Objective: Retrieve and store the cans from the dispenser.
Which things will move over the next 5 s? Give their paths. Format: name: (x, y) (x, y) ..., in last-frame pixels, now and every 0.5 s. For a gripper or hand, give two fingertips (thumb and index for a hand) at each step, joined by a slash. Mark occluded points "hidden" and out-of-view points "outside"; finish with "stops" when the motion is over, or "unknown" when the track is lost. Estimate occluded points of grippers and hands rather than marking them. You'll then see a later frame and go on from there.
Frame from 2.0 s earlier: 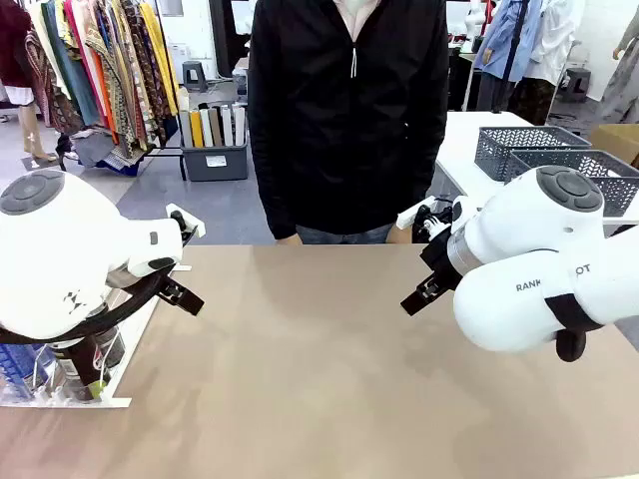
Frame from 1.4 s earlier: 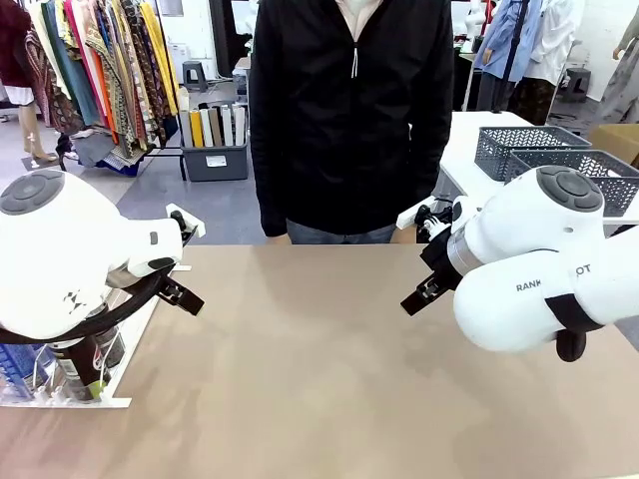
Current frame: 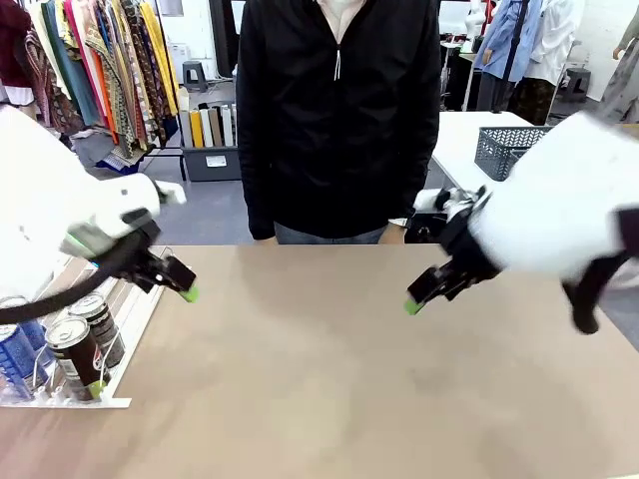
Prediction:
gray plastic basket: (573, 184) (573, 184) (573, 184) (573, 184) (573, 184) (579, 199) (556, 245) (492, 300) (497, 308) stops
hand on the left: (278, 260)/(270, 272) (290, 263)/(282, 274) (318, 267)/(310, 278) (427, 247)/(424, 260) (538, 167)/(555, 189) (540, 178)/(559, 193) (493, 199)/(503, 222) (420, 224)/(412, 253) (414, 230)/(406, 255) (353, 226)/(344, 236) (275, 257)/(268, 269)
hand on the right: (379, 249)/(386, 261) (391, 246)/(398, 259) (412, 242)/(421, 252) (442, 216)/(442, 228) (506, 141)/(510, 156) (531, 158)/(532, 166) (532, 186)/(539, 194) (498, 226)/(518, 233) (491, 234)/(509, 239) (437, 231)/(450, 236) (393, 246)/(401, 258)
robot's left gripper: (195, 299)/(156, 288) (44, 194)/(27, 223) outside outside outside outside outside (12, 286)/outside (24, 327)/outside (32, 347)/outside (36, 350)/outside
robot's right gripper: (447, 298)/(410, 309) (590, 209)/(575, 180) outside outside outside stops

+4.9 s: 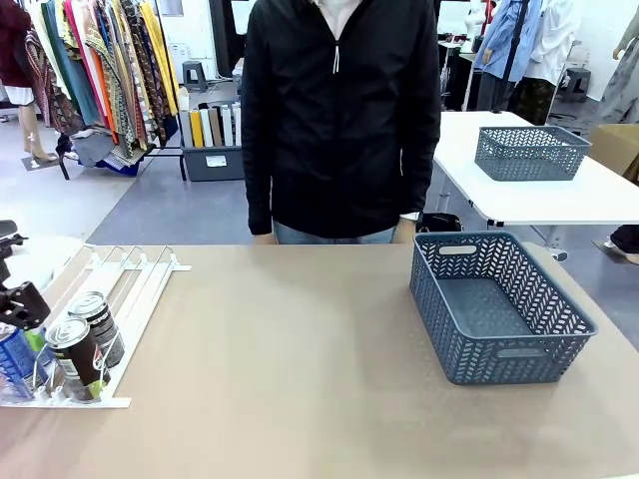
blue drink can: (15, 360) (16, 359) (18, 358) (18, 355) hidden hidden hidden (48, 208) (176, 246) (278, 297) (285, 316)
blue drink can: (25, 333) (25, 333) (25, 333) (25, 333) (16, 351) (10, 361) stops
hand on the left: (276, 256)/(269, 268) (273, 259)/(265, 271) (270, 262)/(262, 274) (281, 260)/(273, 272) (299, 259)/(291, 271) (306, 258)/(298, 270) stops
hand on the right: (393, 245)/(401, 257) (391, 247)/(399, 259) (389, 249)/(397, 261) (396, 249)/(403, 260) (412, 249)/(420, 261) (419, 249)/(427, 260) (418, 248)/(426, 260) (416, 248)/(424, 260) stops
robot's left gripper: (36, 350)/outside (35, 350)/outside (28, 355)/outside (26, 354)/outside outside outside outside outside (212, 252)/(189, 245) (294, 307)/(275, 295) (283, 325)/(265, 311)

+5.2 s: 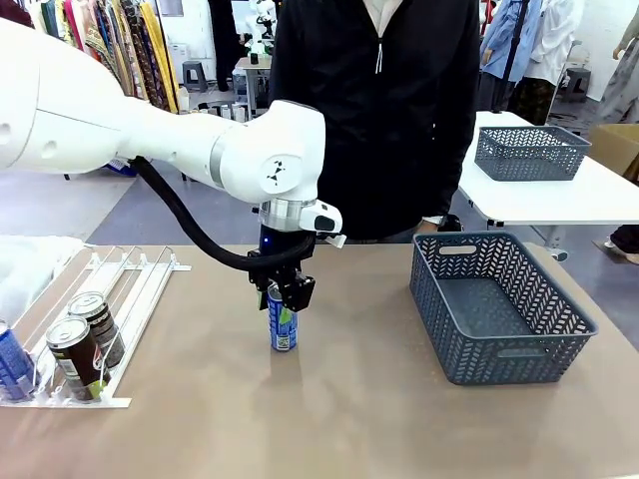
blue drink can: (283, 317) (280, 315) (280, 314) (280, 314) (301, 303) (402, 248) (472, 258) (492, 274) stops
hand on the left: (307, 258)/(299, 270) (306, 258)/(298, 270) (307, 245)/(300, 258) (322, 248)/(313, 255) (320, 290)/(304, 293) (419, 215)/(416, 232) (497, 231)/(495, 246) (469, 228)/(465, 242) (378, 210)/(373, 222) (317, 242)/(311, 253) (326, 245)/(319, 257)
hand on the right: (413, 244)/(421, 256) (410, 244)/(418, 256) (406, 244)/(414, 257) (405, 243)/(413, 256) (408, 240)/(415, 251) (414, 230)/(421, 242) outside outside (438, 247)/(446, 259) stops
robot's left gripper: (284, 323)/(266, 310) (291, 317)/(266, 300) (280, 260)/(244, 249) (109, 209)/(78, 229) outside outside outside outside outside (7, 321)/outside (29, 343)/outside

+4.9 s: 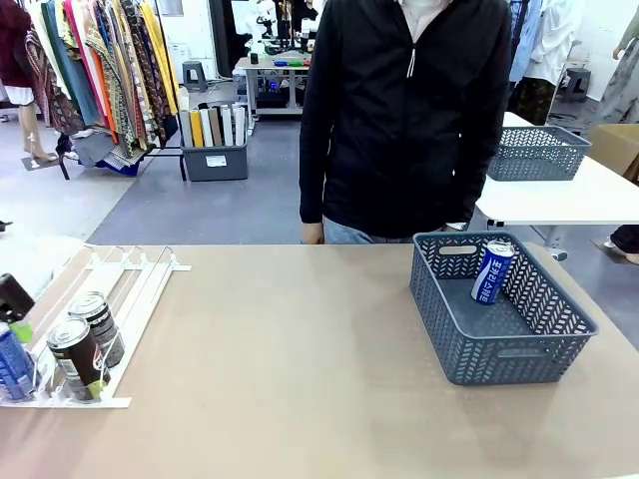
blue drink can: (10, 361) (10, 361) (10, 361) (10, 361) (11, 361) (1, 341) hidden hidden hidden (279, 241) (293, 290)
hand on the left: (323, 242)/(316, 254) (336, 254)/(329, 266) (307, 260)/(299, 272) (284, 268)/(276, 279) (285, 268)/(277, 279) (292, 267)/(284, 278) (296, 265)/(288, 277) stops
hand on the right: (439, 249)/(447, 261) (440, 246)/(448, 258) (431, 252)/(439, 264) (404, 256)/(412, 268) (404, 253)/(412, 265) (407, 251)/(415, 263) stops
robot's left gripper: (24, 340)/outside (31, 347)/outside (26, 350)/outside (23, 347)/outside (17, 350)/outside outside outside outside (9, 215)/outside (267, 219)/(241, 219) (316, 298)/(292, 289)

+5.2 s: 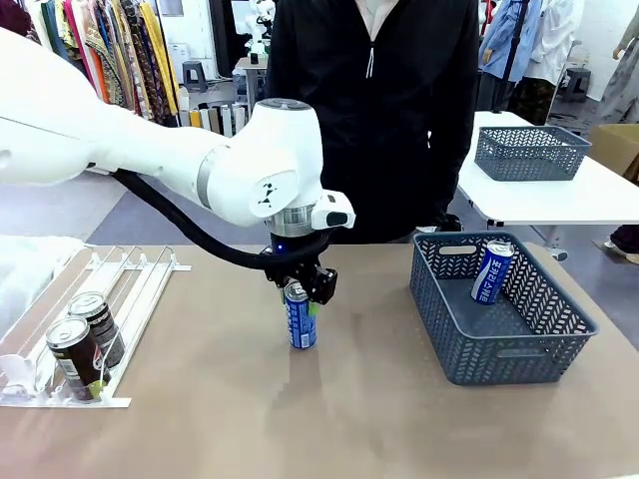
blue drink can: (300, 314) (297, 312) (299, 315) (299, 315) (302, 314) (357, 278) (442, 245) (456, 272) stops
hand on the left: (297, 262)/(289, 274) (296, 262)/(288, 274) (296, 257)/(288, 268) (303, 246)/(294, 259) (316, 265)/(302, 276) (370, 260)/(358, 270) (453, 221)/(449, 237) (467, 238)/(459, 252) (372, 238)/(364, 247) (320, 243)/(312, 251) (330, 248)/(323, 259)
hand on the right: (409, 250)/(417, 262) (408, 250)/(416, 262) (407, 250)/(415, 262) (404, 249)/(412, 261) (402, 245)/(410, 257) (407, 236)/(414, 248) (415, 229)/(422, 242) (421, 231)/(428, 243) (433, 239)/(440, 252) (442, 243)/(450, 255) (442, 239)/(450, 251)
robot's left gripper: (313, 311)/(290, 300) (310, 304)/(287, 293) (318, 301)/(280, 282) (274, 202)/(231, 202) (58, 165)/(50, 206) outside outside outside (0, 214)/outside (30, 276)/outside (73, 316)/(19, 313)

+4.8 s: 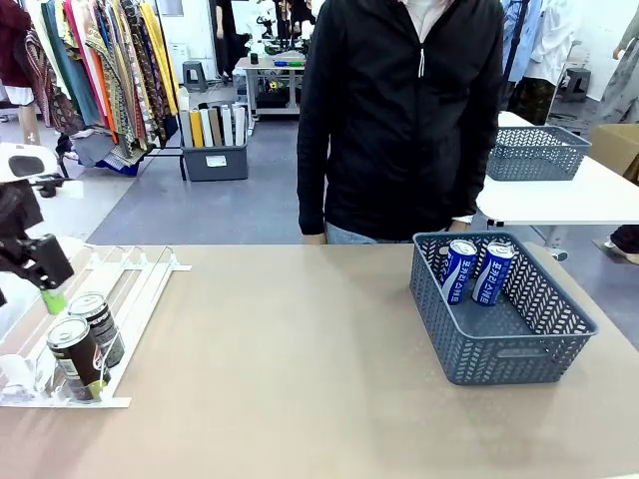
gray plastic basket: (497, 308) (497, 308) (497, 308) (494, 305) (479, 286) (499, 217) (547, 188) (561, 186) (575, 184) stops
blue drink can: (493, 273) (493, 273) (493, 273) (490, 270) (471, 254) (479, 194) (520, 183) (538, 180) (555, 178) stops
blue drink can: (456, 272) (456, 272) (456, 272) (453, 269) (439, 253) (459, 196) (512, 176) (526, 174) (540, 173) stops
black Pepsi can: (78, 359) (78, 359) (78, 359) (78, 359) (78, 359) (78, 359) (77, 360) (41, 314) (5, 267) (7, 275) (23, 262)
black Pepsi can: (97, 330) (97, 330) (97, 330) (97, 330) (97, 330) (97, 330) (97, 330) (87, 347) (77, 363) stops
hand on the left: (326, 250)/(318, 261) (336, 243)/(330, 255) (385, 225)/(384, 242) (422, 241)/(419, 282) (404, 229)/(410, 263) (431, 175)/(456, 199) (529, 175)/(542, 182) (508, 187)/(514, 196) (486, 199)/(486, 211) (284, 261)/(276, 273) (283, 256)/(275, 268)
hand on the right: (445, 242)/(453, 253) (436, 235)/(445, 246) (457, 223)/(456, 230) (500, 239)/(522, 243) (474, 222)/(494, 226) (468, 167)/(488, 169) (490, 153)/(500, 156) (479, 166)/(489, 170) (467, 180)/(477, 185) (411, 241)/(421, 251) (384, 246)/(392, 258)
robot's left gripper: (52, 309)/outside (83, 319)/(28, 317) (86, 316)/(32, 313) (99, 330)/(45, 327) (103, 346)/(50, 344) (101, 348)/(52, 347) (95, 351)/(59, 350) (67, 315)/(29, 314) outside outside (11, 247)/outside

